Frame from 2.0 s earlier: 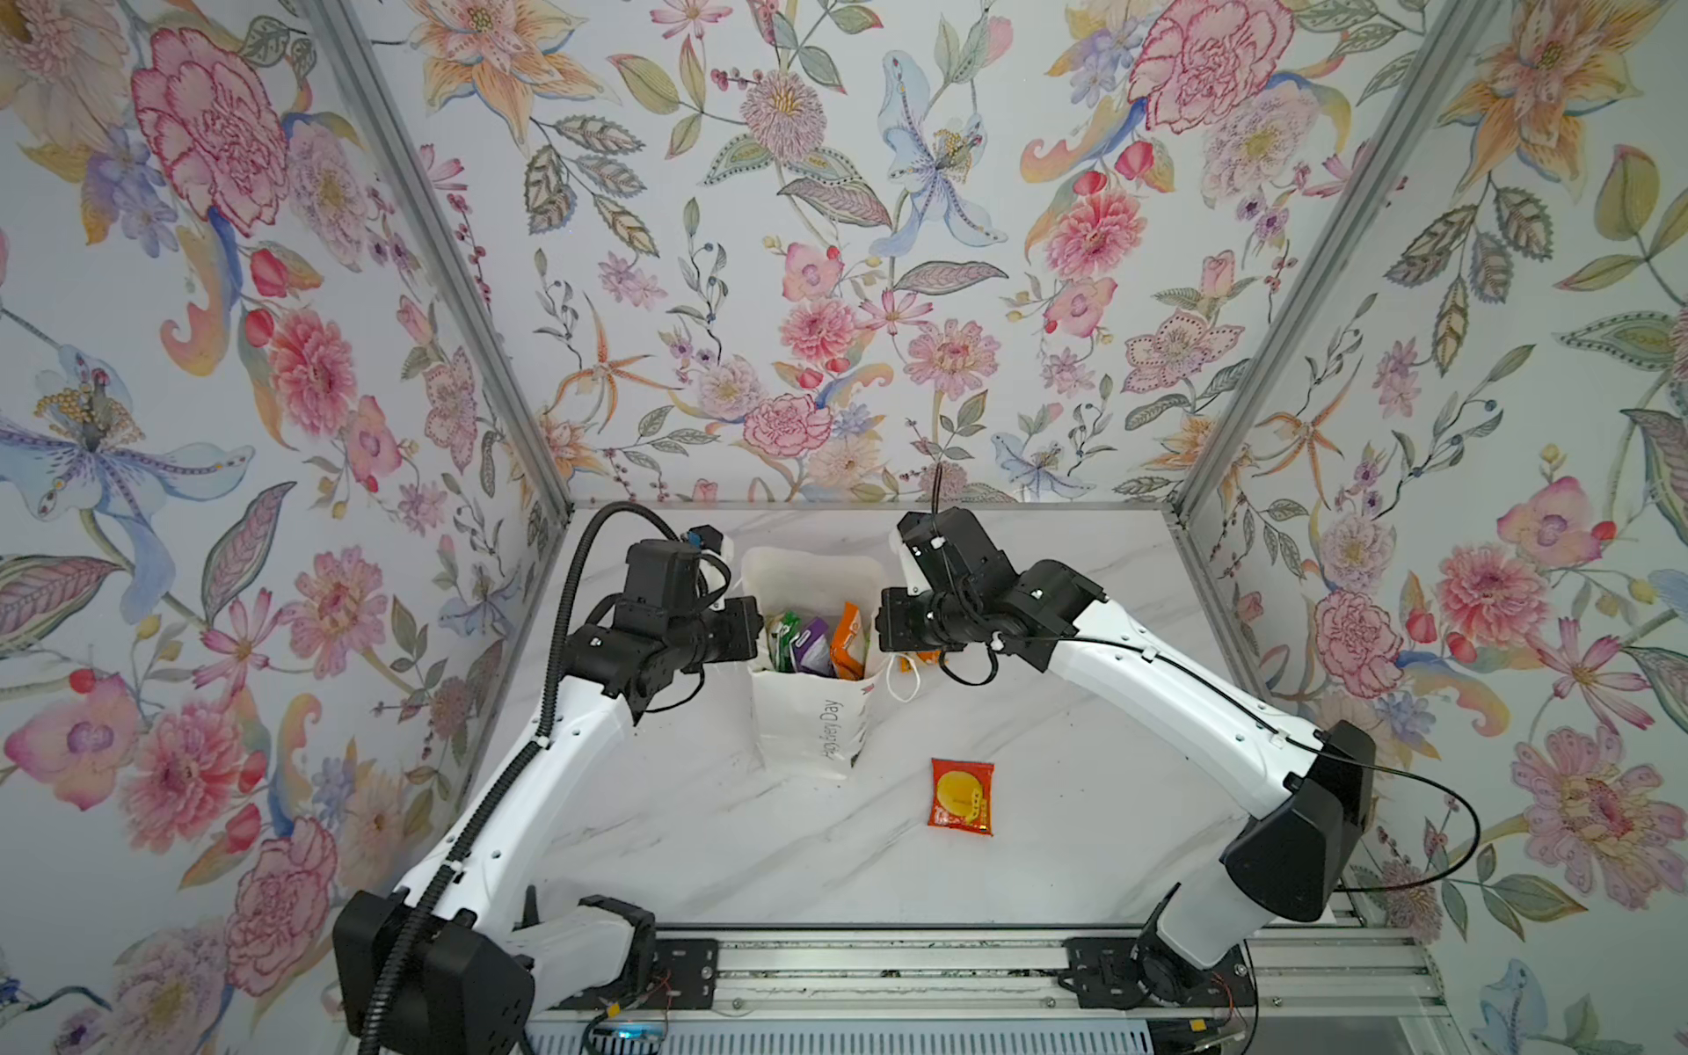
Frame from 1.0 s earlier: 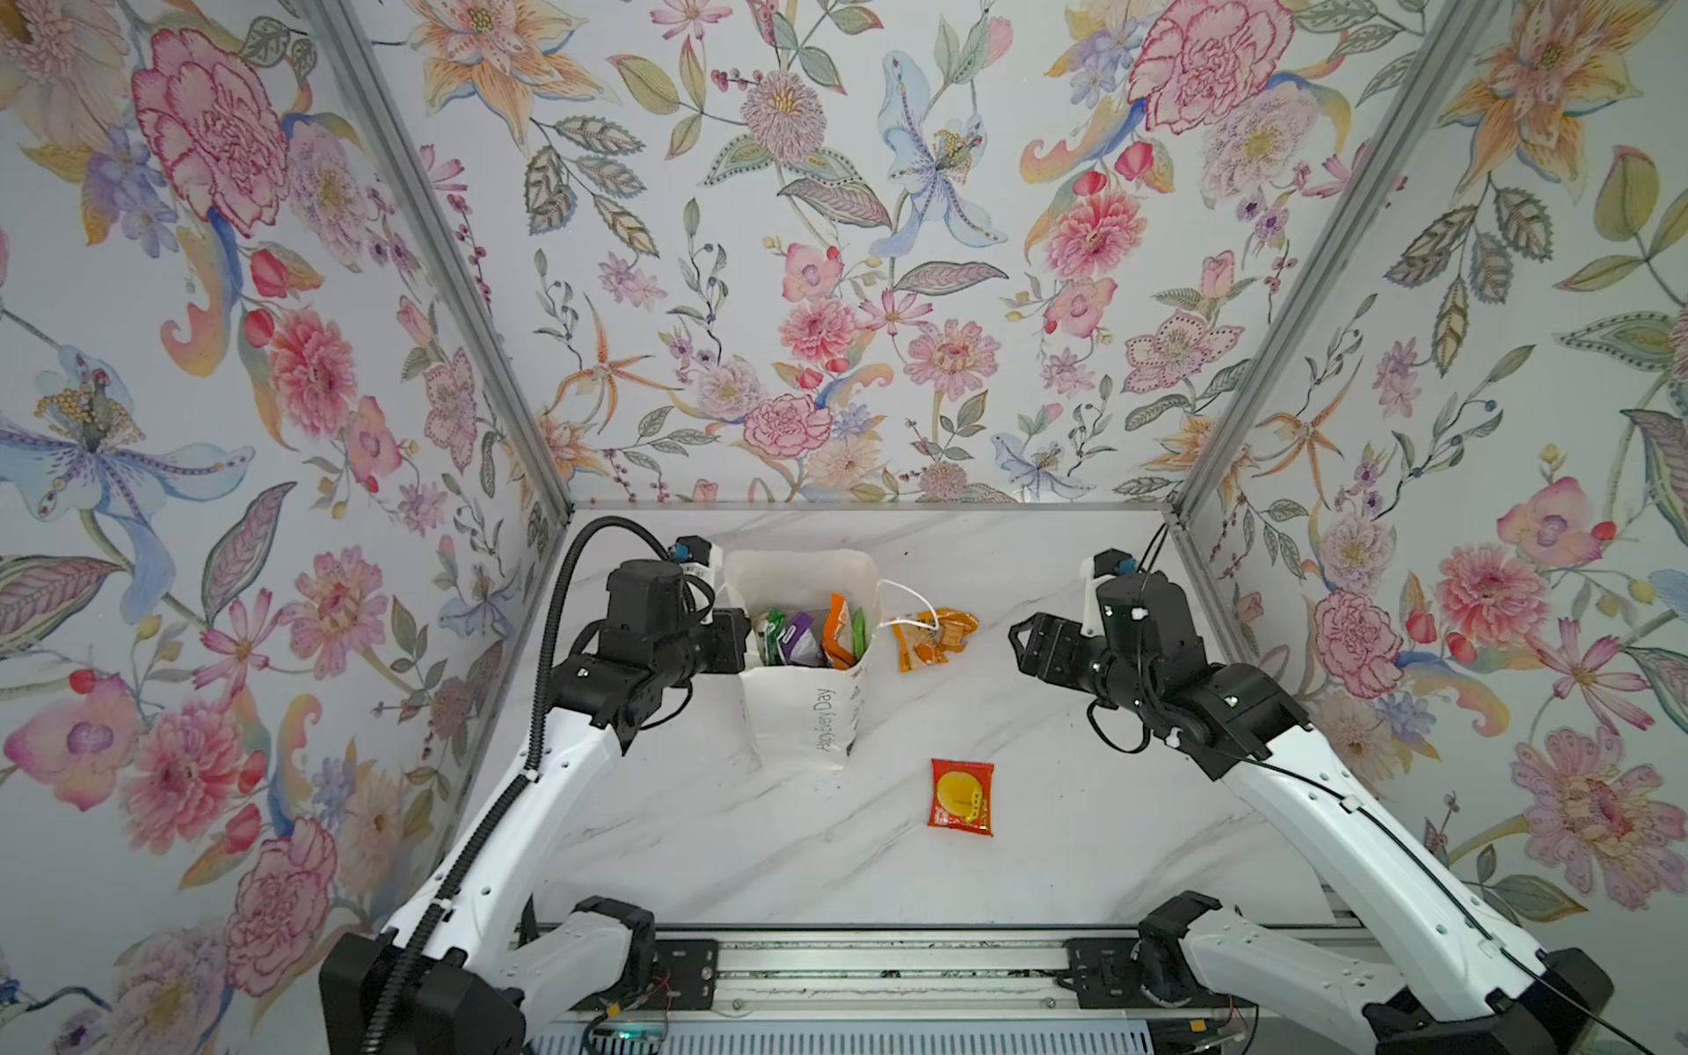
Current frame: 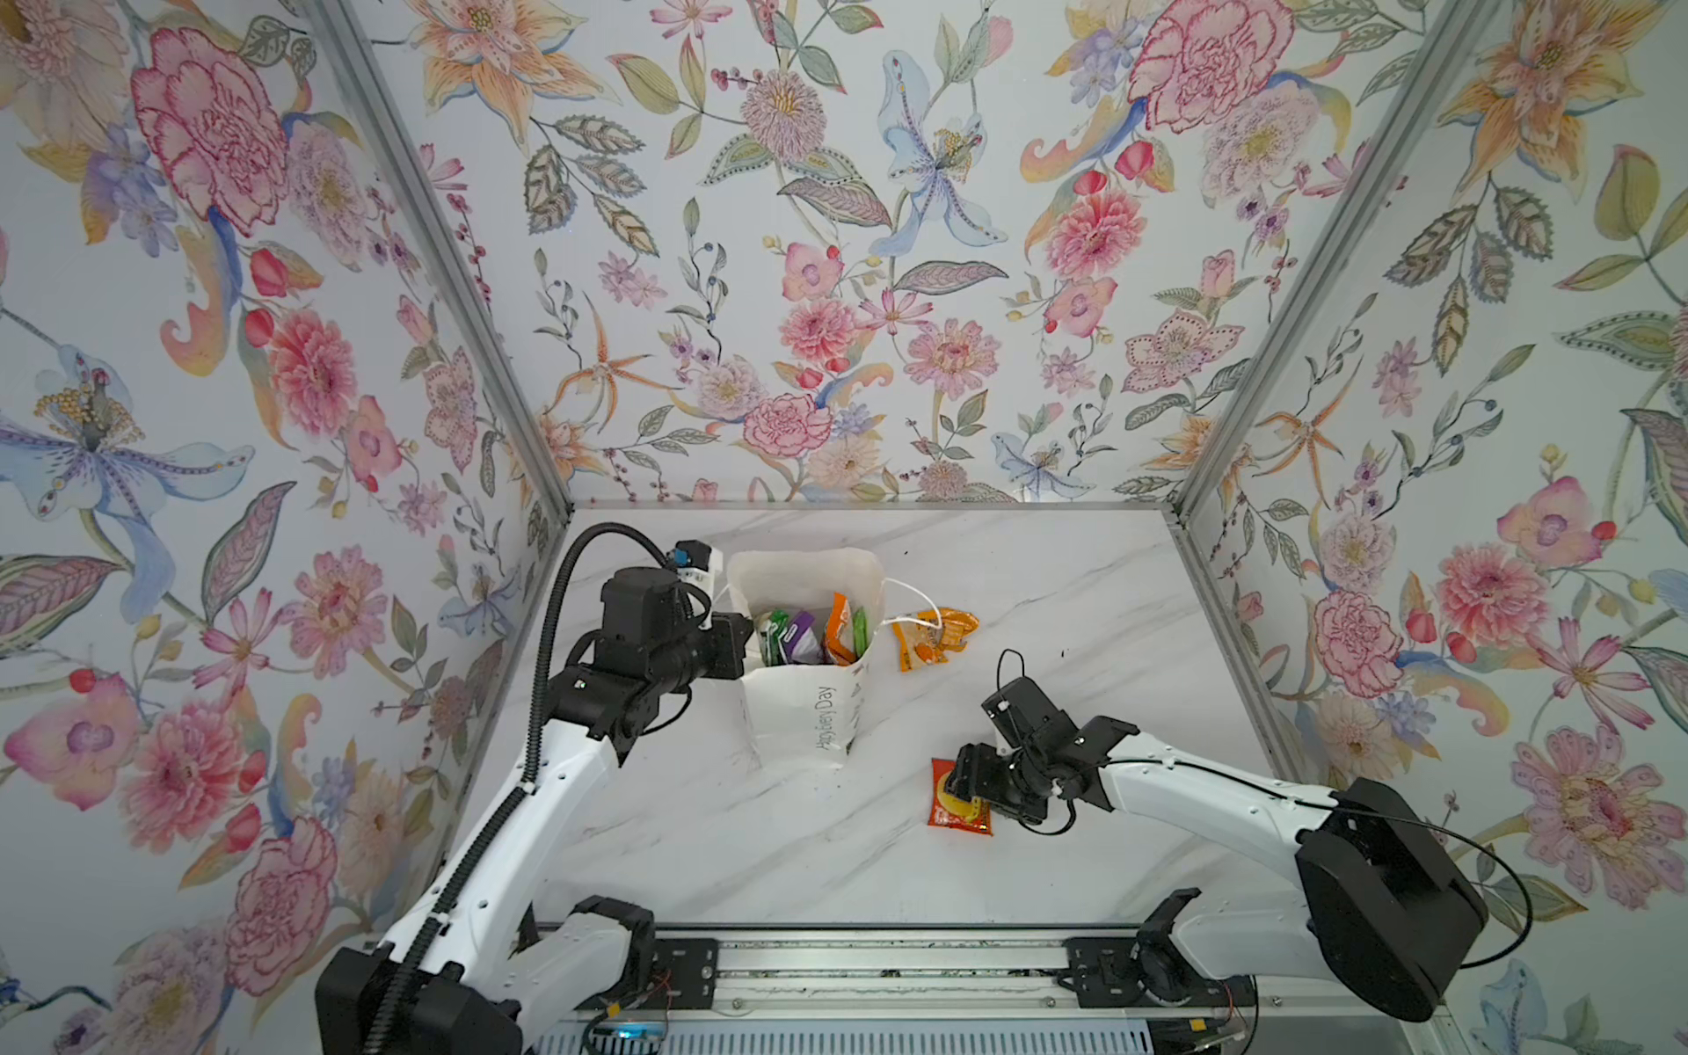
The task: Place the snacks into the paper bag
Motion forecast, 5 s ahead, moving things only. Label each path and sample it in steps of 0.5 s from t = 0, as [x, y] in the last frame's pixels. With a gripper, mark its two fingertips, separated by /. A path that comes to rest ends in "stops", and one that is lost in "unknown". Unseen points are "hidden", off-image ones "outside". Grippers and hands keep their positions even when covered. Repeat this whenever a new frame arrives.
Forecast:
red and yellow snack packet: [960, 797] [954, 790] [954, 776] [983, 746] [995, 697] [991, 595] [925, 550] [849, 577] [811, 597] [800, 608] [798, 617]
robot's right gripper: [947, 789]/[990, 805] [950, 799]/[966, 803] [958, 785]/[960, 786] [987, 760]/[989, 760] [1002, 710]/[1003, 710] [1000, 599]/[1002, 599] [931, 535]/[934, 535] [851, 579]/[853, 578] [813, 600]/[816, 599] [808, 609]/[810, 609] [806, 616]/[812, 613]

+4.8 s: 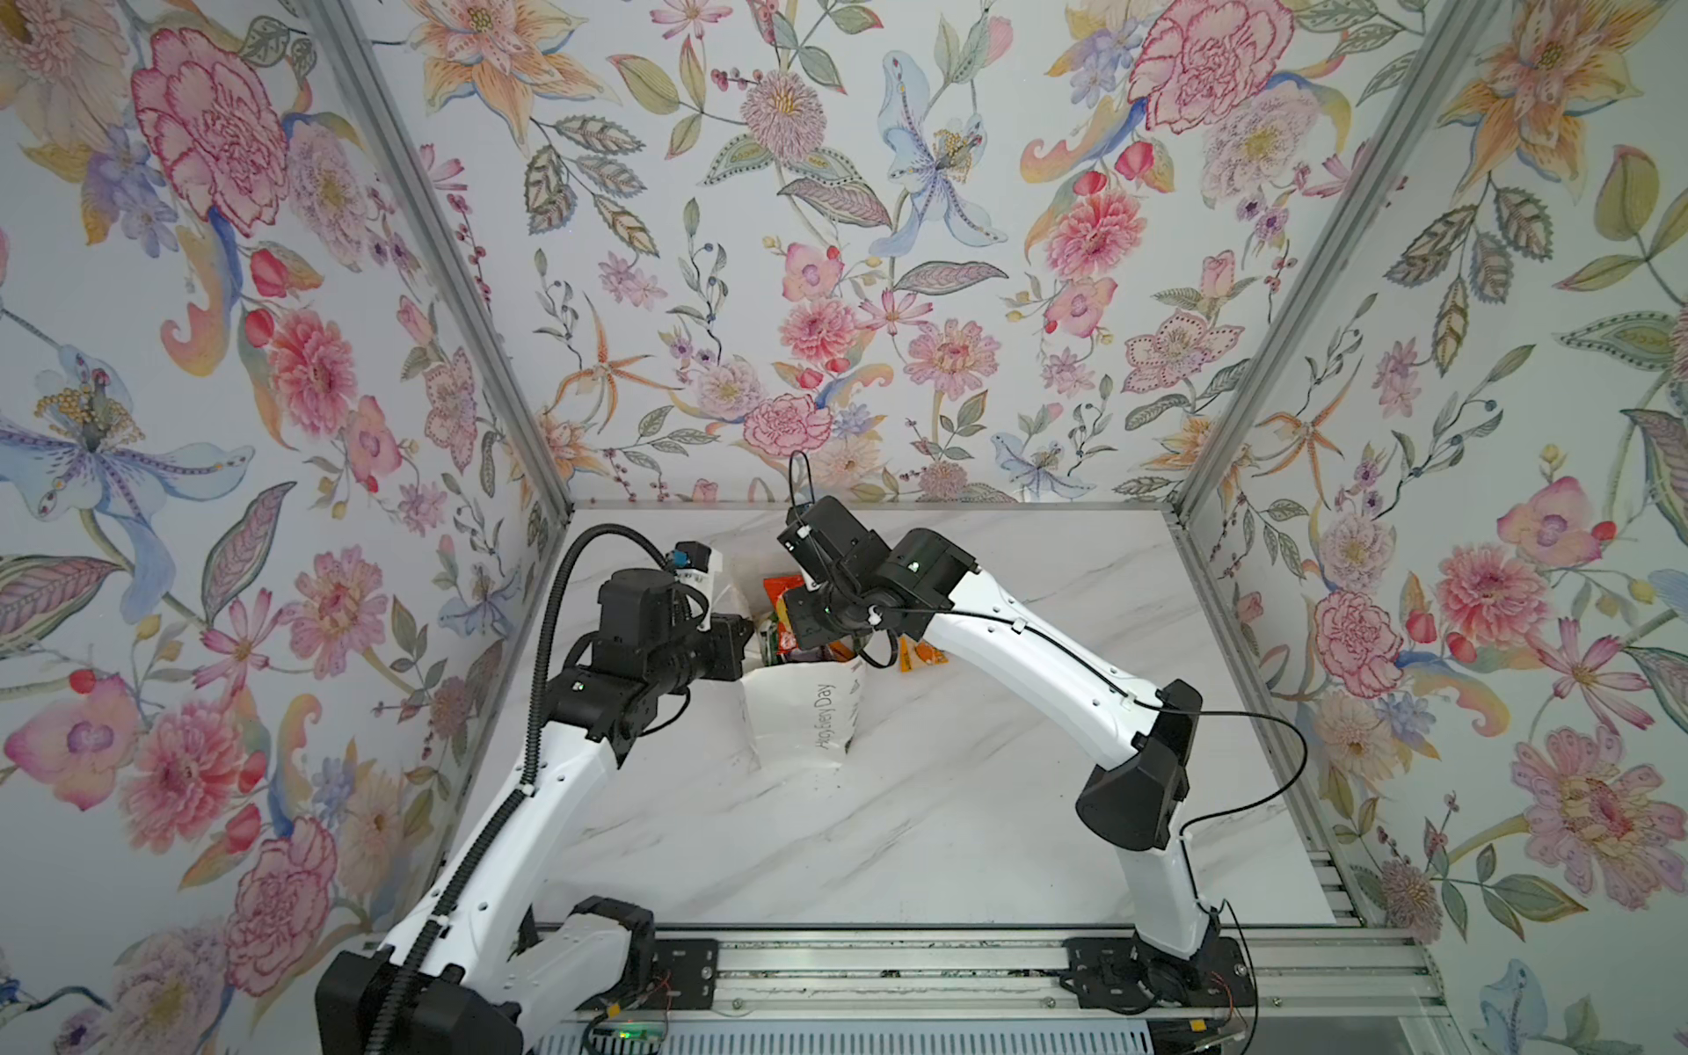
robot's right gripper: [806, 615]/[808, 614] [799, 616]/[824, 607] [792, 603]/[833, 588] [836, 552]/[888, 536] [941, 560]/[1002, 548] [1027, 586]/[1092, 594] [990, 602]/[1034, 613] [938, 609]/[968, 615] [914, 628]/[940, 631] [908, 642]/[935, 643] [918, 649]/[927, 649]

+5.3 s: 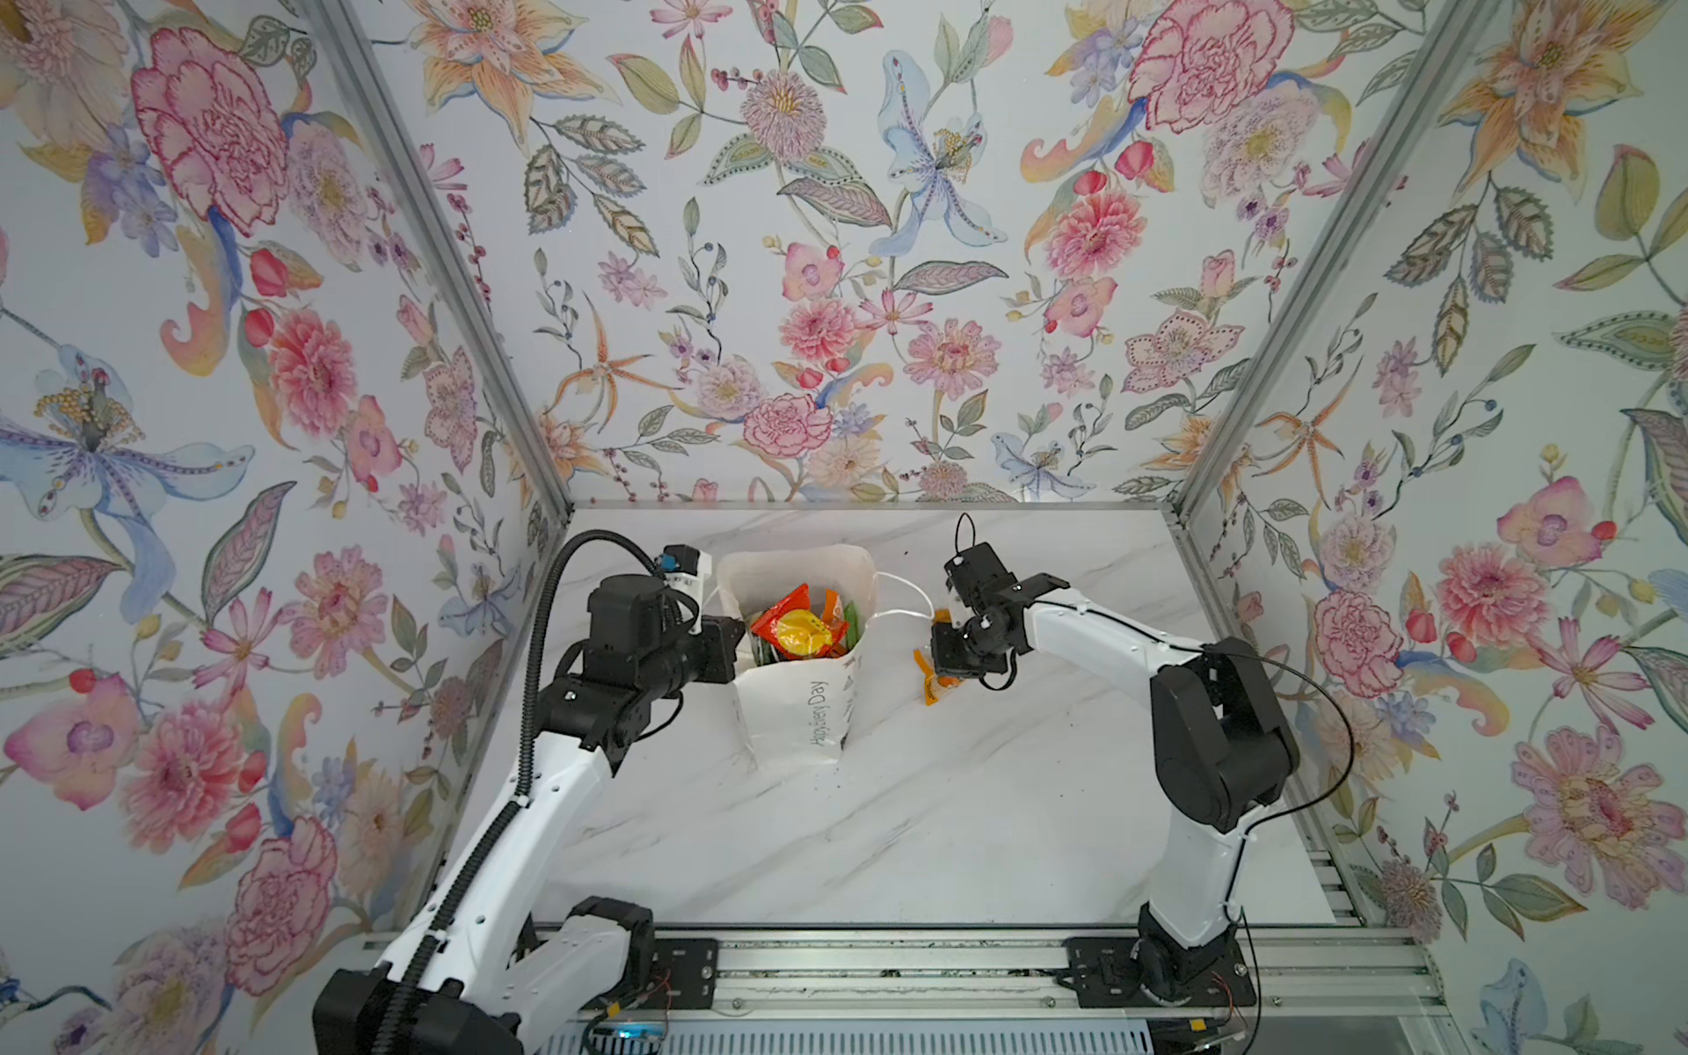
large orange snack packet: [939, 673] [957, 642] [972, 579] [961, 523] [884, 531] [819, 549] [819, 576] [826, 595] [832, 611] stops
robot's right gripper: [937, 669]/[943, 670] [952, 672]/[957, 673] [975, 569]/[978, 570] [955, 522]/[959, 522] [880, 522]/[883, 521] [817, 546]/[821, 545] [820, 573]/[824, 571] [826, 588]/[833, 584] [811, 597]/[840, 583] [847, 568]/[888, 554] [868, 590]/[902, 580]

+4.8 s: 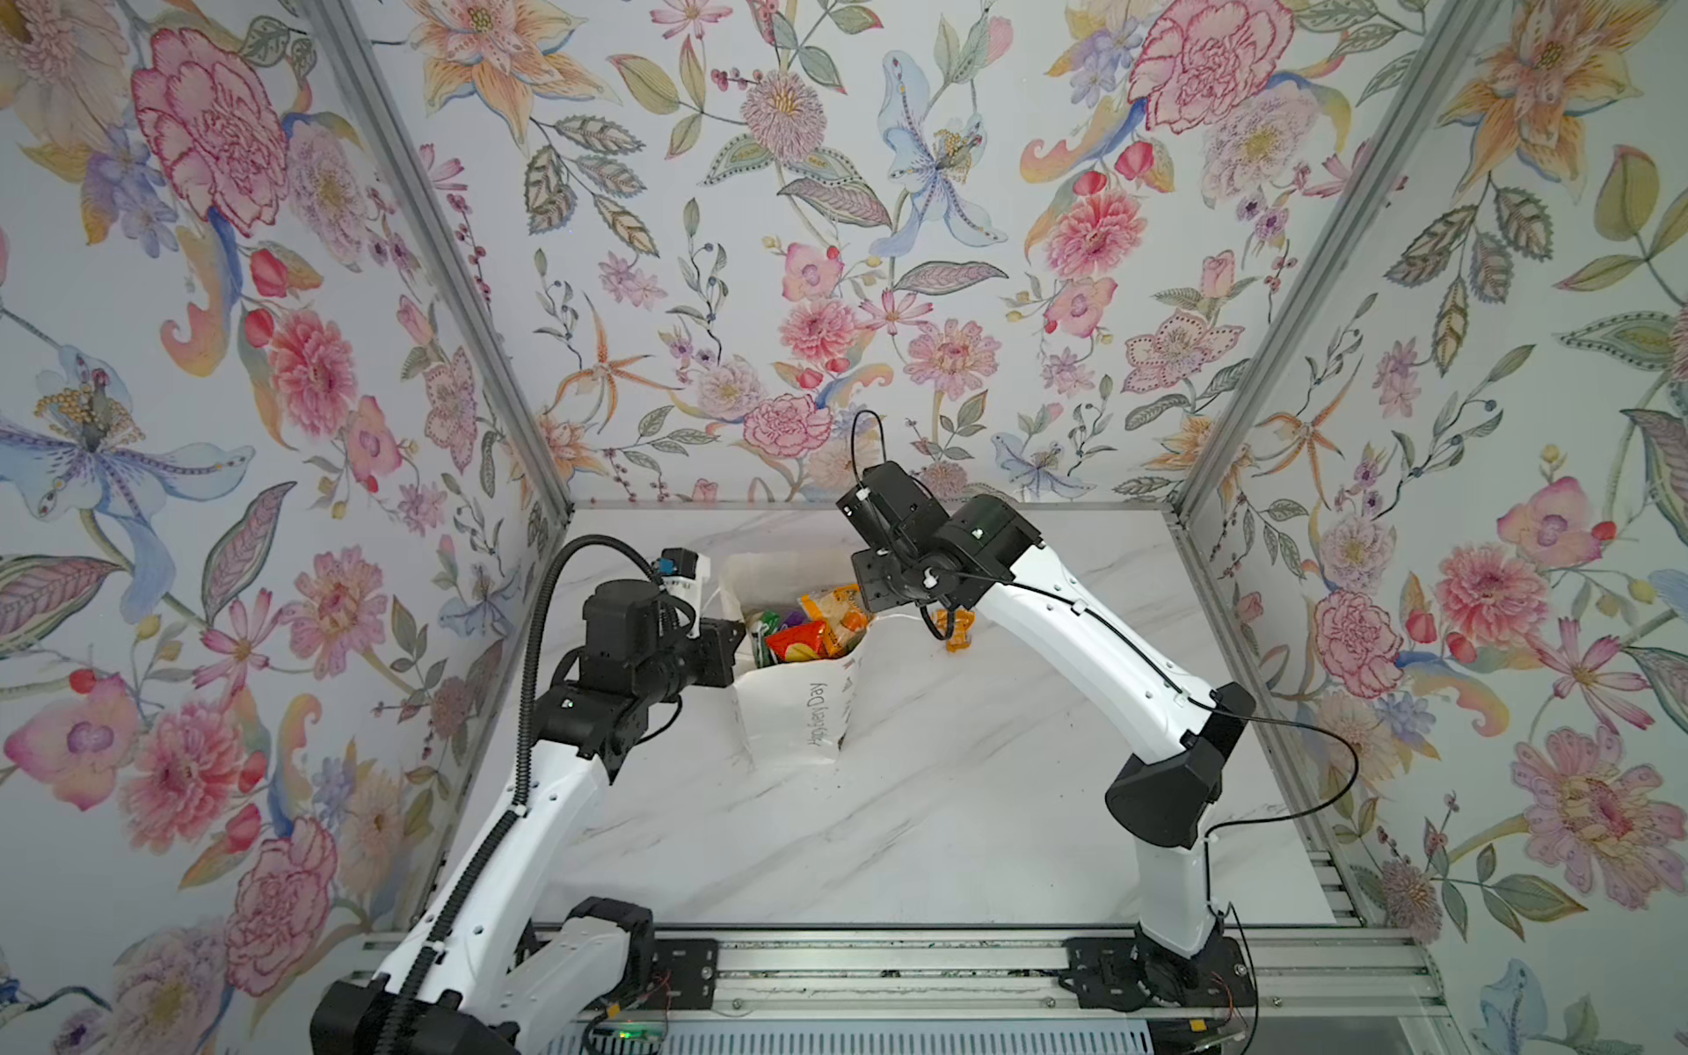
white paper bag: [799, 657] [794, 651] [791, 617] [805, 649] stops
robot's left gripper: [741, 628]/[743, 628] [738, 625]/[740, 625] [736, 589]/[738, 589] [752, 610]/[754, 611] stops
robot's right gripper: [869, 580]/[911, 567] [863, 595]/[864, 594] [851, 588]/[853, 587] [867, 602]/[874, 601] [887, 547]/[940, 541] [981, 572]/[1037, 577] [951, 622]/[1001, 625] [936, 629]/[977, 631] [936, 635]/[964, 633] [949, 639]/[966, 638] [946, 611]/[965, 610]

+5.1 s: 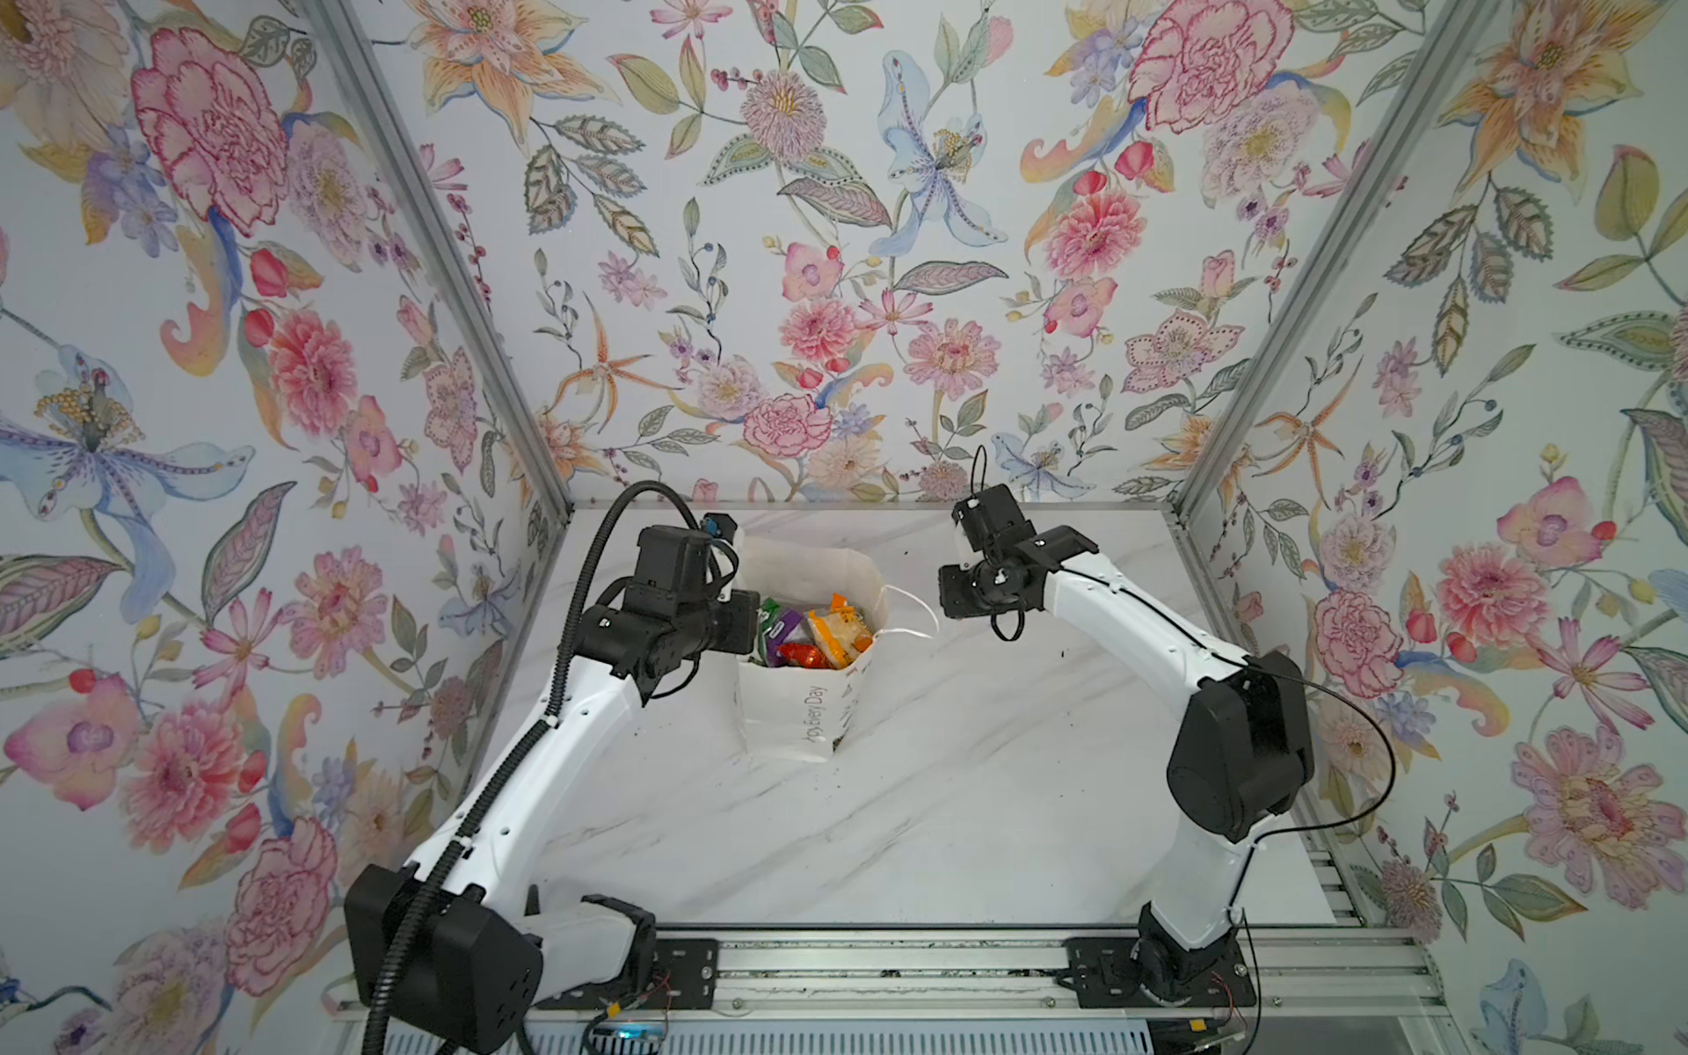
white paper bag: [807, 651] [807, 651] [807, 651] [807, 651] [807, 651] [807, 651] [807, 651] [807, 651] [807, 649] [885, 645] [938, 663]
red and yellow snack packet: [802, 657] [802, 657] [802, 657] [802, 657] [802, 657] [802, 657] [802, 657] [802, 657] [802, 654] [880, 660] [929, 677]
large orange snack packet: [836, 630] [836, 630] [836, 630] [837, 631] [839, 634] [841, 636] [841, 636] [841, 636] [841, 633] [915, 633] [969, 652]
small orange snack packet: hidden [936, 520] [904, 509] [837, 527] [799, 561] [798, 576] [804, 607] [812, 609] [815, 609] [885, 607] [938, 624]
robot's left gripper: [747, 609]/[749, 610] [747, 609]/[749, 610] [747, 609]/[749, 610] [747, 609]/[749, 610] [748, 609]/[749, 609] [748, 610]/[749, 610] [748, 609]/[749, 610] [748, 610]/[749, 610] [754, 610]/[756, 610] [823, 614]/[825, 614] [900, 641]/[901, 642]
robot's right gripper: [943, 601]/[963, 599] [929, 548]/[951, 545] [889, 523]/[912, 517] [818, 553]/[840, 543] [792, 585]/[813, 575] [789, 589]/[818, 574] [807, 586]/[845, 569] [875, 599]/[924, 587] [887, 607]/[891, 607] [937, 590]/[940, 590] [1021, 615]/[1024, 615]

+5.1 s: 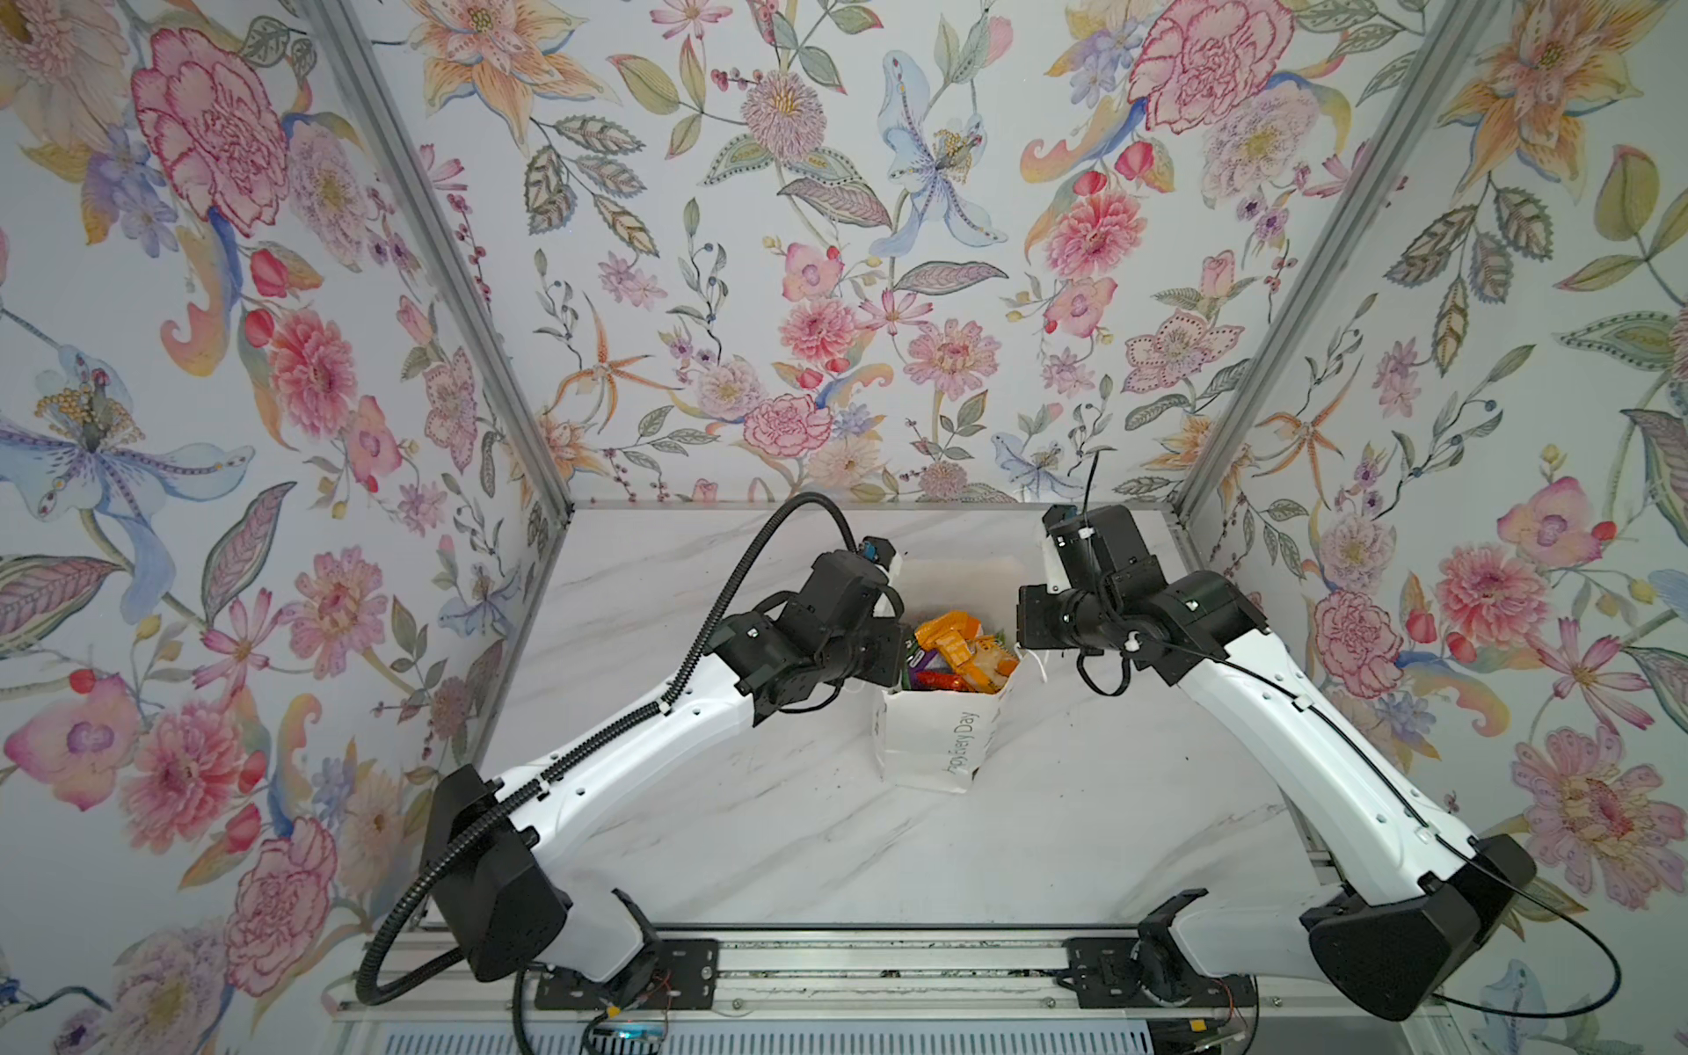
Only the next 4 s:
robot's left gripper: [898, 639]/[901, 640] [879, 593]/[918, 602] [766, 527]/[832, 532] [629, 603]/[705, 584] [598, 655]/[671, 640] [614, 682]/[685, 683] [595, 653]/[667, 644] [588, 678]/[660, 666] unknown
robot's right gripper: [1022, 615]/[1025, 615] [1006, 604]/[1032, 604] [1004, 590]/[1055, 590] [1096, 547]/[1168, 562] [1137, 643]/[1206, 670] [1070, 669]/[1136, 670] [1080, 652]/[1147, 655] [1082, 651]/[1149, 655] unknown

